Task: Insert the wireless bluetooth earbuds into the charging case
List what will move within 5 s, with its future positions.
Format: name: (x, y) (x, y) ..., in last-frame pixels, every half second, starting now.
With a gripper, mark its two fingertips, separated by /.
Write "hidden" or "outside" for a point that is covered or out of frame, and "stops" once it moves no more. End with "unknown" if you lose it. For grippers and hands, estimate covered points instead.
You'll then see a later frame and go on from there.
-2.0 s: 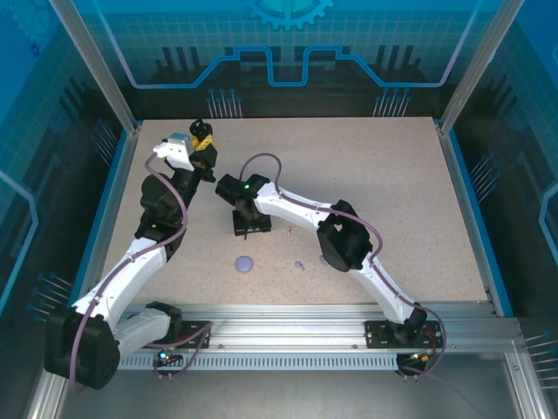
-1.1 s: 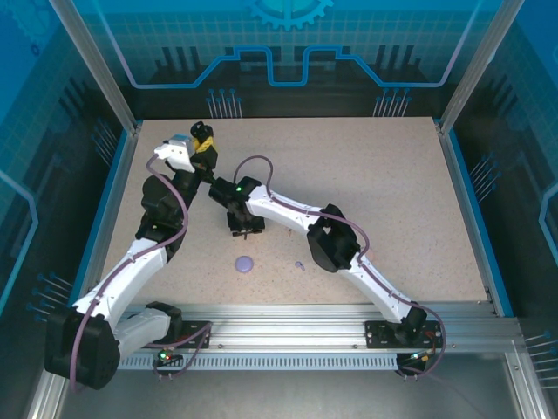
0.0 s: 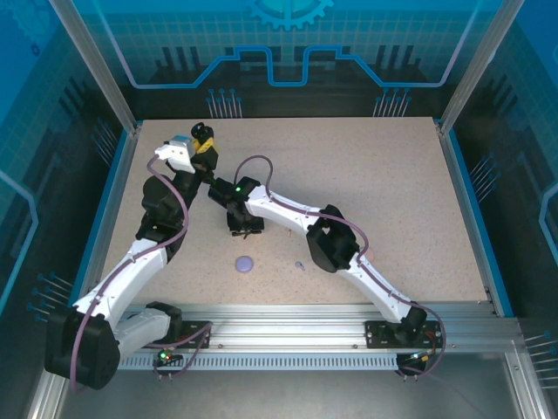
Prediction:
black charging case: (202, 134) (203, 134) (203, 134) (203, 134) (203, 134) (203, 134) (203, 134) (204, 135) (206, 136) (223, 143) (249, 154)
black earbud: (247, 235) (247, 235) (248, 235) (248, 235) (248, 235) (248, 235) (248, 235) (252, 229) (258, 219) hidden hidden
robot's left gripper: (204, 139)/(210, 140) (204, 139)/(210, 140) (204, 138)/(210, 140) (204, 138)/(210, 140) (205, 139)/(211, 140) (205, 139)/(211, 140) (205, 139)/(211, 140) (205, 139)/(211, 141) (205, 140)/(211, 142) (221, 148)/(227, 150) (252, 161)/(256, 165)
robot's right gripper: (242, 233)/(252, 232) (243, 234)/(253, 234) (246, 237)/(256, 237) (245, 235)/(255, 234) (244, 232)/(252, 231) (245, 233)/(253, 232) (245, 232)/(252, 232) (246, 232)/(251, 231) (255, 223)/(259, 222) (280, 179)/(285, 179) (291, 128)/(296, 128)

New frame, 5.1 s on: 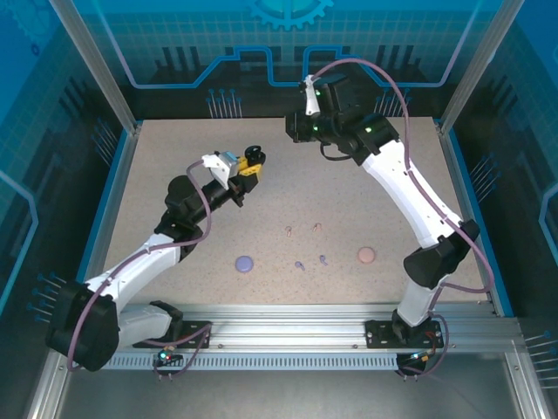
robot's right gripper: (289, 123)/(294, 123) (269, 130)/(274, 128) (258, 143)/(263, 140) (255, 150)/(259, 147) (255, 149)/(259, 147) (254, 146)/(258, 144) (256, 146)/(260, 144) (258, 151)/(261, 148) (257, 153)/(260, 150) (251, 159)/(259, 151) (252, 128)/(271, 117)

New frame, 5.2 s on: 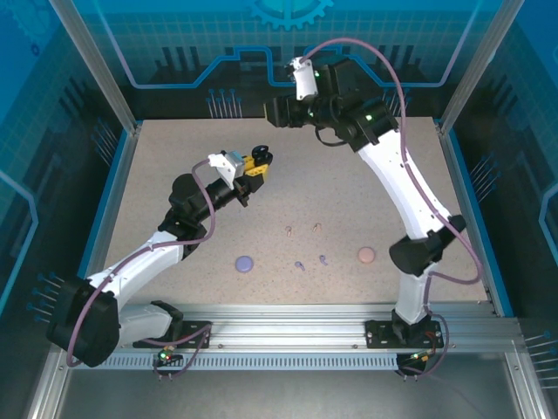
black charging case: (262, 156) (267, 157) (273, 159) (279, 165) (287, 174) (296, 182) (294, 188) stops
robot's left gripper: (262, 161)/(266, 165) (267, 160)/(271, 165) (273, 162)/(277, 167) (274, 163)/(278, 168) (282, 173)/(286, 175) (295, 186)/(299, 186) (294, 194)/(298, 192) (276, 192)/(291, 187) (250, 166)/(276, 163) (214, 179)/(241, 172) (187, 187)/(207, 168)
robot's right gripper: (267, 109)/(284, 105) (262, 137)/(268, 136) (270, 147)/(276, 146) (274, 132)/(286, 131) (322, 159)/(337, 163) (331, 187)/(347, 192) (334, 188)/(351, 193) (334, 191)/(356, 197) (325, 198)/(348, 203) (288, 231)/(313, 232) (242, 256)/(267, 256)

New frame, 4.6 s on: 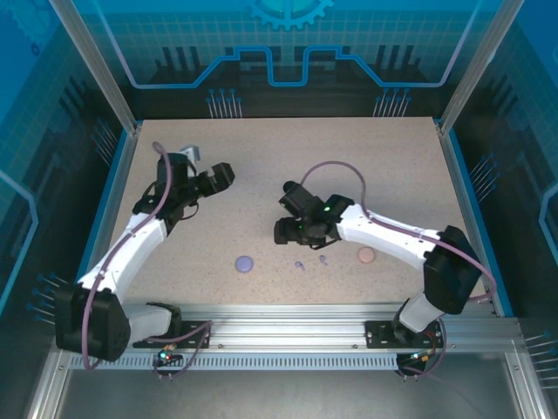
purple charging case: (244, 264) (244, 264) (244, 264) (244, 264) (242, 263) (242, 260) (249, 257) (250, 257) (250, 257) (249, 256) (254, 251)
robot's left gripper: (204, 181)/(229, 171) (186, 187)/(205, 167) (181, 183)/(200, 164) (180, 180)/(199, 161) stops
robot's right gripper: (282, 236)/(307, 237) (238, 259)/(264, 260) (231, 258)/(258, 265) (236, 263)/(258, 270) (236, 261)/(252, 264) (237, 257)/(253, 257) (241, 254)/(266, 253) (241, 248)/(264, 256) (241, 251)/(262, 260) (243, 254)/(257, 257) (248, 251)/(266, 248)

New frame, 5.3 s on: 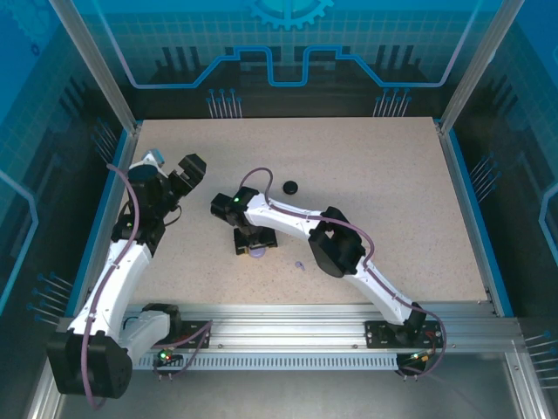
purple charging case: (256, 250) (256, 250) (255, 250) (254, 250) (255, 241) (264, 203) (266, 180) (261, 181) stops
robot's left gripper: (180, 178)/(199, 160) (181, 178)/(199, 160) (181, 178)/(199, 160) (181, 178)/(200, 160) (192, 184)/(209, 168) (221, 204)/(236, 192) (242, 200)/(252, 194) (247, 193)/(256, 188) (249, 186)/(257, 182) (253, 186)/(259, 183) (255, 184)/(259, 182)
robot's right gripper: (249, 252)/(269, 247) (248, 247)/(269, 245) (247, 249)/(266, 249) (248, 249)/(263, 249) (250, 237)/(264, 238) (270, 180)/(281, 186) (264, 176)/(273, 185) (253, 178)/(263, 187) stops

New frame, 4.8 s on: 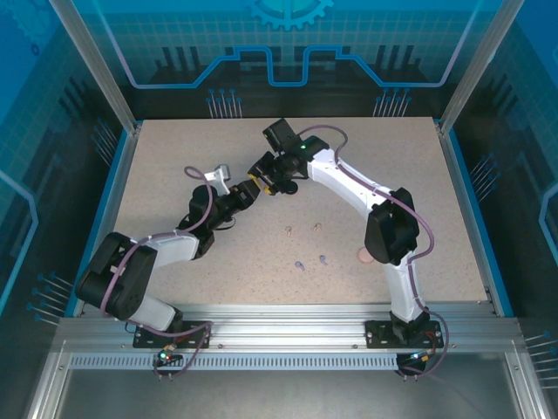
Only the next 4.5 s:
purple charging case: (260, 182) (259, 184) (261, 180) (265, 174) (271, 178) (275, 181) (275, 182) (271, 179) stops
robot's left gripper: (254, 185)/(259, 182) (256, 184)/(259, 183) (259, 184)/(262, 182) (267, 173)/(269, 173) (273, 180)/(275, 180) (275, 181)/(276, 181) (276, 182)/(277, 182) (271, 179)/(273, 180) (268, 177)/(271, 177) (267, 176)/(270, 177)
robot's right gripper: (253, 179)/(262, 188) (253, 178)/(263, 188) (267, 158)/(284, 175) (299, 176)/(315, 183) (287, 183)/(299, 182) (281, 182)/(292, 181) (291, 181)/(302, 182) (295, 158)/(311, 170) (259, 162)/(274, 180) (261, 167)/(269, 176)

